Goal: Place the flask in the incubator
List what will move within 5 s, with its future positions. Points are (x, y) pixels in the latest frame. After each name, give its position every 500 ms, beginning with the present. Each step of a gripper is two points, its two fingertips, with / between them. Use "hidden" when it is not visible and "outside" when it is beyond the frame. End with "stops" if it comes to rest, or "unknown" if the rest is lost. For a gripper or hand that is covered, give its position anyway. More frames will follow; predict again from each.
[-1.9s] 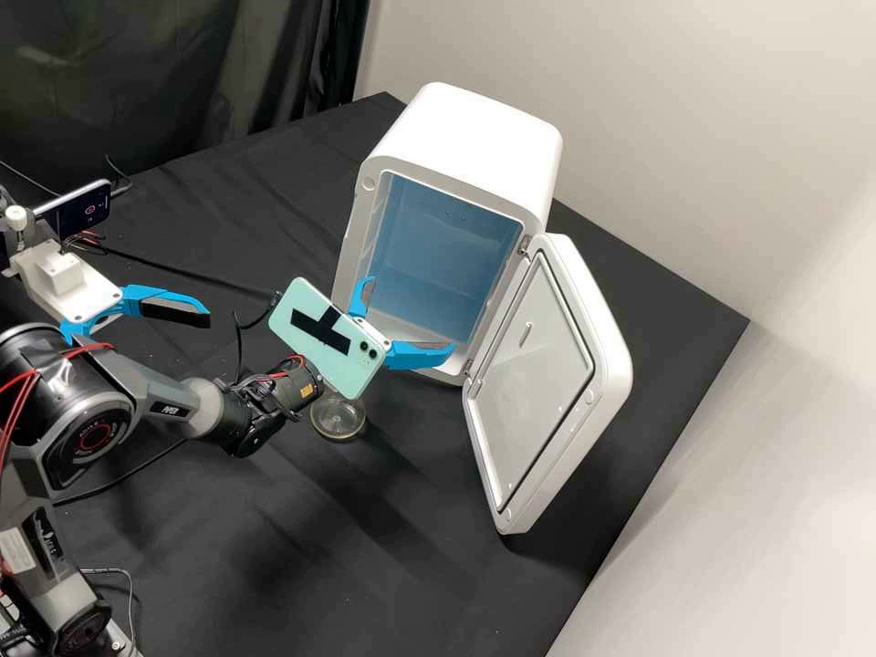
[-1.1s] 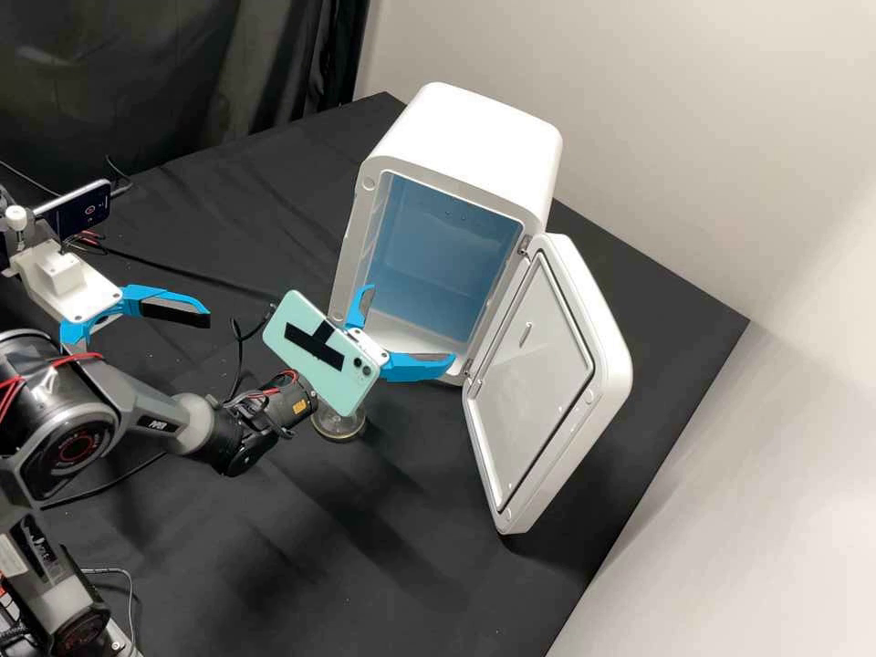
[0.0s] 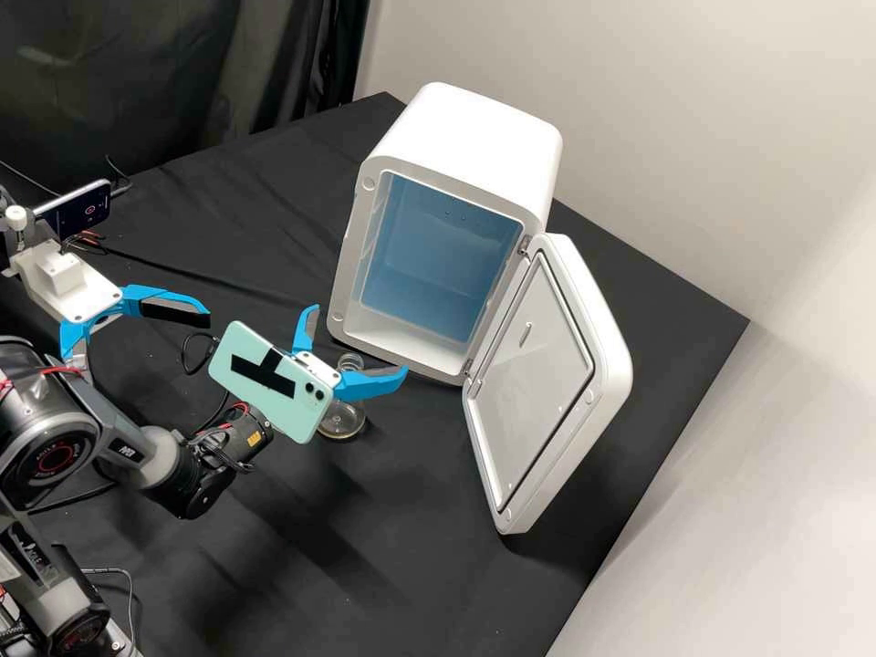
right gripper: (316, 305)/(407, 367) (316, 303)/(407, 364) (311, 315)/(402, 374) (301, 340)/(391, 394) (302, 352)/(388, 406) (318, 342)/(399, 406) (313, 348)/(394, 409) (316, 354)/(397, 412) (324, 356)/(403, 414) (332, 358)/(398, 407) (340, 363)/(391, 400)

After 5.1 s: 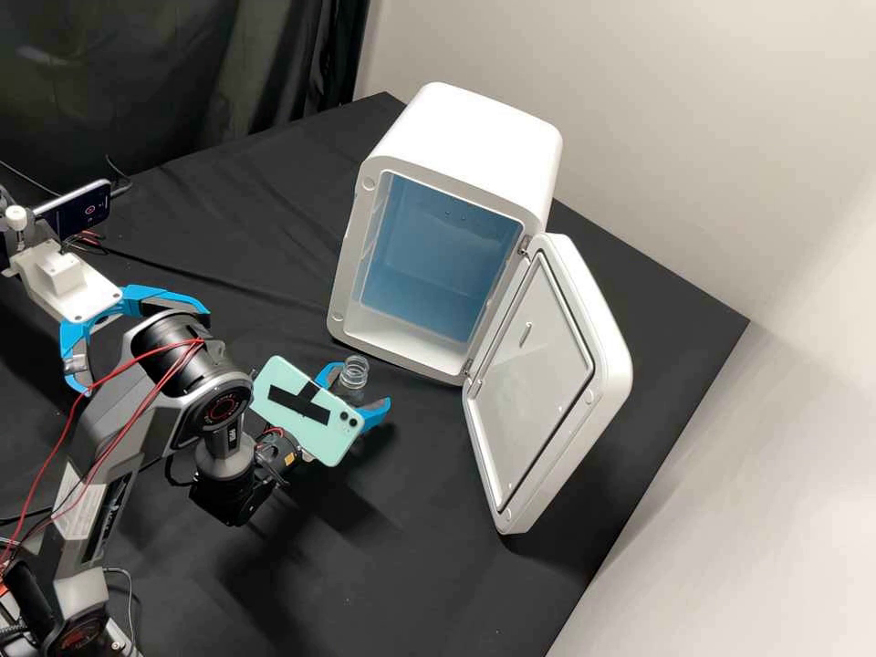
clear glass conical flask: (346, 402) (346, 402) (348, 398) (363, 370) (373, 362) (383, 354) (392, 344) (398, 320) (401, 304) (410, 296) (422, 290)
right gripper: (342, 364)/(389, 398) (342, 364)/(387, 396) (345, 361)/(389, 391) (358, 325)/(409, 359) (368, 318)/(419, 353) (378, 312)/(429, 347) (387, 303)/(438, 338) (392, 284)/(443, 315) (391, 272)/(444, 299) (401, 267)/(451, 293) (415, 263)/(462, 290)

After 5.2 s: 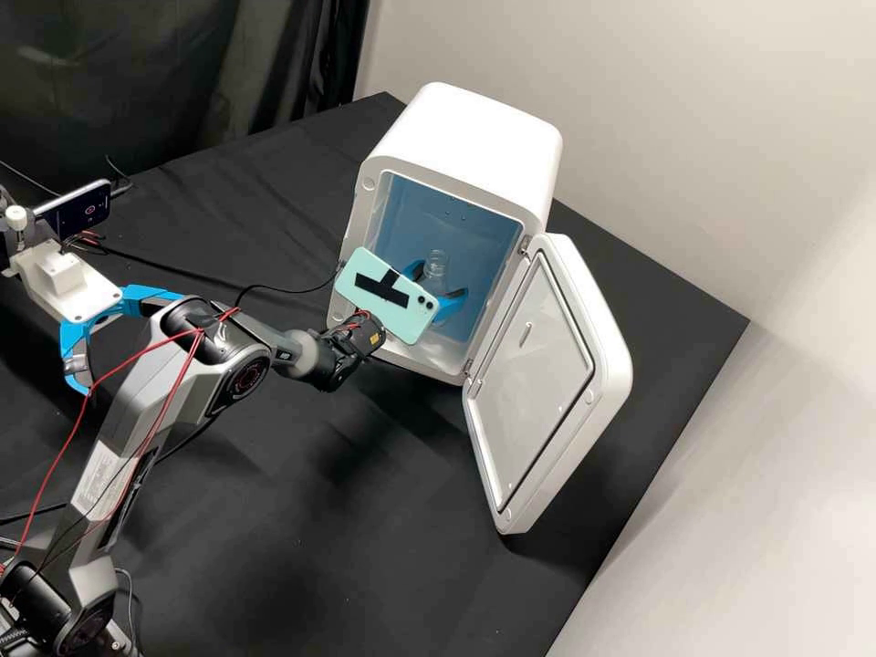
clear glass conical flask: (427, 287) (431, 283) (435, 278) (437, 273) (434, 273) (432, 279) (429, 284) stops

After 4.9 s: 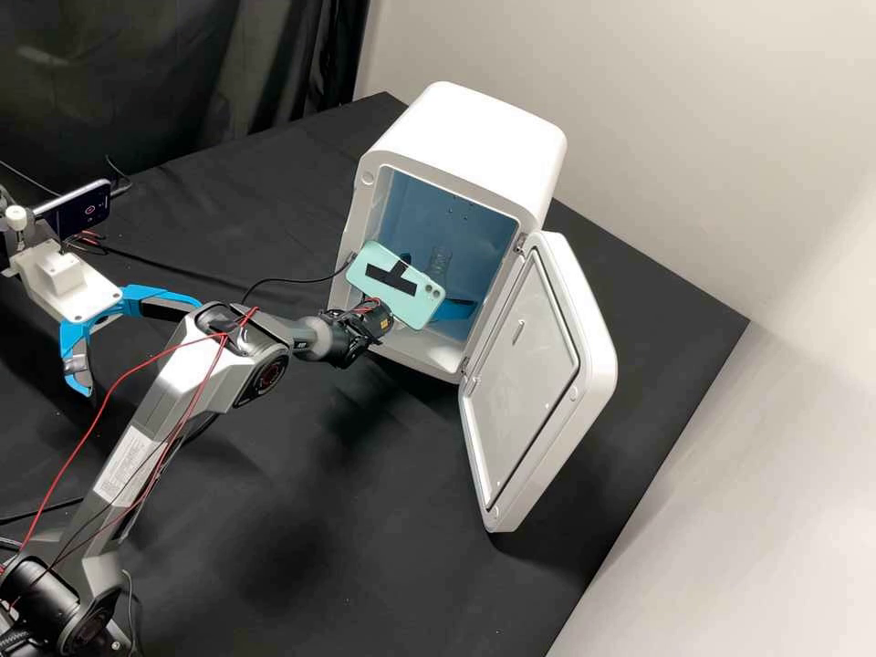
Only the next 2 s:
right gripper: (408, 253)/(476, 302) (397, 259)/(467, 313) (387, 265)/(459, 323) (376, 273)/(449, 335) (363, 286)/(440, 350)

